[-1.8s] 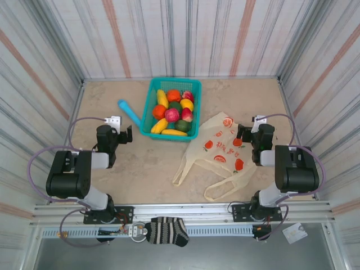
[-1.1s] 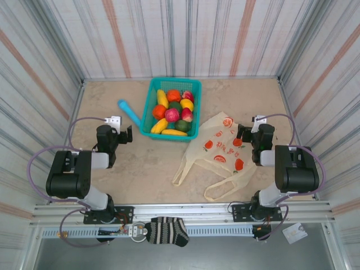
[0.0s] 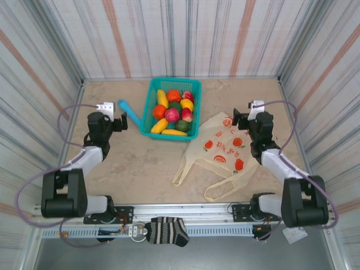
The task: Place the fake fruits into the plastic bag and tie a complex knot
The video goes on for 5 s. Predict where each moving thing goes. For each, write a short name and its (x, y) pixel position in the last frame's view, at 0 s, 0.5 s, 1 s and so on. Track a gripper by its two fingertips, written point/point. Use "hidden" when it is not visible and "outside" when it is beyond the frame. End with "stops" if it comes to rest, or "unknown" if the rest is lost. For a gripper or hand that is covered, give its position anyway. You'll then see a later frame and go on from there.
teal basket of fake fruits: (172, 109) (172, 109) (172, 109) (172, 109) (175, 95) (177, 89) stops
plastic bag with orange prints: (223, 153) (223, 153) (223, 153) (223, 153) (223, 153) (223, 153) (223, 153) (223, 150) (218, 146) (209, 154) (205, 155)
round pinkish-red fake fruit: (172, 115) (172, 115) (172, 115) (172, 115) (176, 101) (178, 96) stops
fake orange: (159, 112) (159, 112) (159, 112) (159, 112) hidden (164, 94) stops
green fake avocado: (175, 107) (175, 107) (175, 107) (175, 107) (176, 93) (177, 88) stops
robot's left gripper: (106, 113)/(126, 114) (129, 109)/(148, 114) (144, 140)/(152, 136) (169, 149)/(169, 149) (182, 118)/(183, 118) (179, 141)/(185, 143) (180, 173)/(186, 176) (187, 177)/(187, 177) (186, 137)/(186, 137) (181, 127)/(181, 127) (177, 127)/(180, 128)
robot's right gripper: (234, 109)/(254, 109) (207, 98)/(229, 94) (200, 113)/(215, 114) (201, 115)/(211, 115) (205, 128)/(220, 127) (213, 136)/(223, 137) (211, 135)/(221, 137) (210, 136)/(220, 137) (206, 130)/(217, 124) (183, 129)/(190, 117) (176, 114)/(176, 114)

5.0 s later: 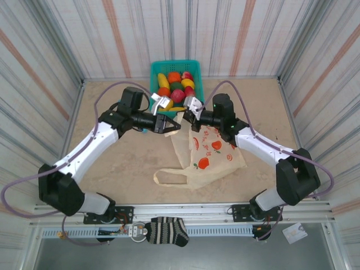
teal basket of fake fruits: (177, 89) (177, 89) (177, 89) (177, 89) (177, 89) (177, 89) (196, 92) (212, 98) (226, 107) (239, 115) (245, 119)
plastic bag with orange prints: (205, 155) (205, 155) (205, 155) (202, 154) (191, 149) (185, 150) (175, 159) (170, 162) (167, 161) (165, 160) (164, 160)
round pinkish-red fake fruit: (178, 96) (178, 96) (178, 96) (178, 96) (178, 96) (178, 96) (200, 97) (217, 104) (229, 113) (241, 122) (246, 126)
fake orange: (164, 94) (164, 94) (164, 94) (164, 94) (164, 94) (164, 94) (186, 101) (202, 109) (214, 117) (225, 126) (230, 129)
green fake avocado: (177, 88) (177, 88) (177, 88) (177, 88) (177, 88) (177, 88) (192, 91) (206, 98) (219, 106) (231, 114) (236, 118)
robot's left gripper: (177, 127)/(180, 128) (179, 129)/(180, 133) (181, 135)/(182, 138) (177, 125)/(177, 125) (159, 115)/(159, 115) (146, 109)/(146, 109) (141, 107)/(141, 107) (140, 107)/(140, 107) (134, 107)/(134, 107) stops
robot's right gripper: (176, 114)/(176, 114) (179, 117)/(179, 117) (179, 115)/(179, 115) (178, 117)/(182, 106) (194, 88)/(205, 84) (194, 101)/(206, 100) (227, 97)/(239, 98) (232, 92)/(233, 92) (243, 107)/(243, 107) (265, 137)/(265, 137) (197, 125)/(197, 125)

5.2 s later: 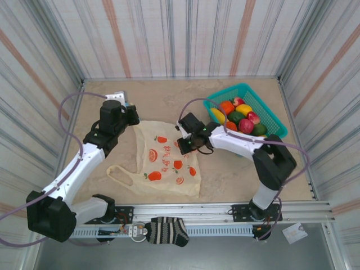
plastic bag with orange prints: (164, 160) (182, 129) (181, 140) (182, 140) (180, 114) (181, 99) (184, 108) (179, 107) (163, 88) (179, 120) (187, 124)
robot's left gripper: (134, 107)/(135, 107) (146, 106)/(147, 106) (154, 105)/(154, 105) (157, 102)/(157, 102) (152, 104)/(152, 104) (157, 116)/(157, 116) (140, 102)/(140, 102) (154, 110)/(154, 110) (150, 126)/(150, 127) (164, 132)/(164, 132) (173, 132)/(173, 132)
robot's right gripper: (182, 147)/(182, 147) (187, 103)/(190, 103) (178, 105)/(192, 101) (164, 132)/(176, 123) (181, 116)/(181, 116) (182, 79)/(182, 79) (176, 94)/(176, 94) (172, 93)/(172, 93) (167, 74)/(167, 74) (166, 103)/(166, 103) (170, 110)/(177, 102)

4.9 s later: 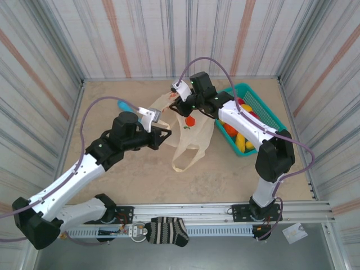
plastic bag with orange prints: (186, 125) (188, 119) (195, 112) (191, 132) (187, 136) (188, 136) (188, 136) (188, 135) (188, 135) (187, 135) (184, 128)
round pinkish-red fake fruit: hidden (246, 126) (246, 126) hidden hidden (246, 126) (246, 127) (222, 123) (198, 120) (180, 129) (168, 122)
robot's left gripper: (171, 133)/(171, 133) (175, 123)/(175, 123) (175, 122)/(175, 122) (160, 124)/(160, 124) (162, 126)/(162, 126) (163, 125)/(163, 125) (162, 124)/(162, 124) (161, 123)/(161, 123) (161, 122)/(161, 122) (161, 122)/(161, 122) (164, 126)/(164, 126)
robot's right gripper: (170, 108)/(175, 102) (189, 102)/(198, 97) (194, 103)/(202, 102) (169, 97)/(174, 95) (178, 92)/(190, 90) (241, 110)/(257, 117) (239, 121)/(253, 129) (241, 120)/(252, 126) (203, 110)/(214, 110) (167, 146)/(174, 141) (163, 126)/(174, 122)

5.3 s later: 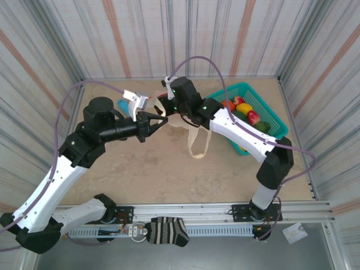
plastic bag with orange prints: (182, 117) (174, 114) (161, 125) (160, 126) (160, 126) stops
round pinkish-red fake fruit: (164, 102) (170, 122) (170, 125) (171, 125) (172, 125) (173, 125) (173, 125) (173, 125) (173, 125) hidden hidden
fake orange: hidden hidden (231, 128) (231, 128) (231, 128) (231, 129) (232, 129) (228, 120) (202, 117) (175, 122) (162, 124)
robot's left gripper: (166, 120)/(167, 120) (151, 106)/(151, 106) (160, 100)/(160, 100) (159, 97)/(159, 97) (162, 98)/(162, 98) (162, 98)/(162, 98) (160, 98)/(161, 98) (160, 98)/(160, 98) (160, 98)/(160, 98) (157, 103)/(157, 103) (156, 104)/(156, 104)
robot's right gripper: (154, 104)/(166, 100) (167, 106)/(186, 103) (160, 106)/(175, 102) (185, 86)/(195, 85) (222, 97)/(237, 104) (226, 121)/(242, 129) (226, 125)/(237, 132) (232, 111)/(242, 117) (198, 112)/(208, 113) (171, 125)/(179, 121) (148, 131)/(155, 127)

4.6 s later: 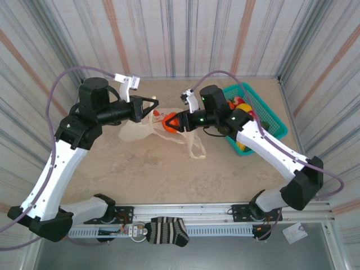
plastic bag with orange prints: (160, 127) (159, 129) (164, 122) (165, 124) (166, 128) stops
fake orange: (171, 122) (159, 125) (160, 119) hidden hidden hidden hidden hidden hidden hidden hidden
green fake avocado: hidden (237, 117) (237, 117) (237, 117) (237, 117) hidden (237, 117) (237, 117) (237, 117) (238, 114) (221, 105)
robot's left gripper: (157, 103)/(157, 103) (156, 104)/(156, 104) (160, 113)/(160, 113) (160, 124)/(160, 124) (160, 132)/(160, 132) (161, 131)/(161, 131) stops
robot's right gripper: (167, 124)/(175, 121) (147, 132)/(154, 129) (155, 114)/(168, 112) (155, 117)/(171, 113) (162, 121)/(173, 119) (176, 110)/(185, 107) (231, 107)/(246, 113) (239, 109)/(244, 122) (237, 113)/(238, 126) (238, 113)/(239, 125) (227, 92)/(232, 103)

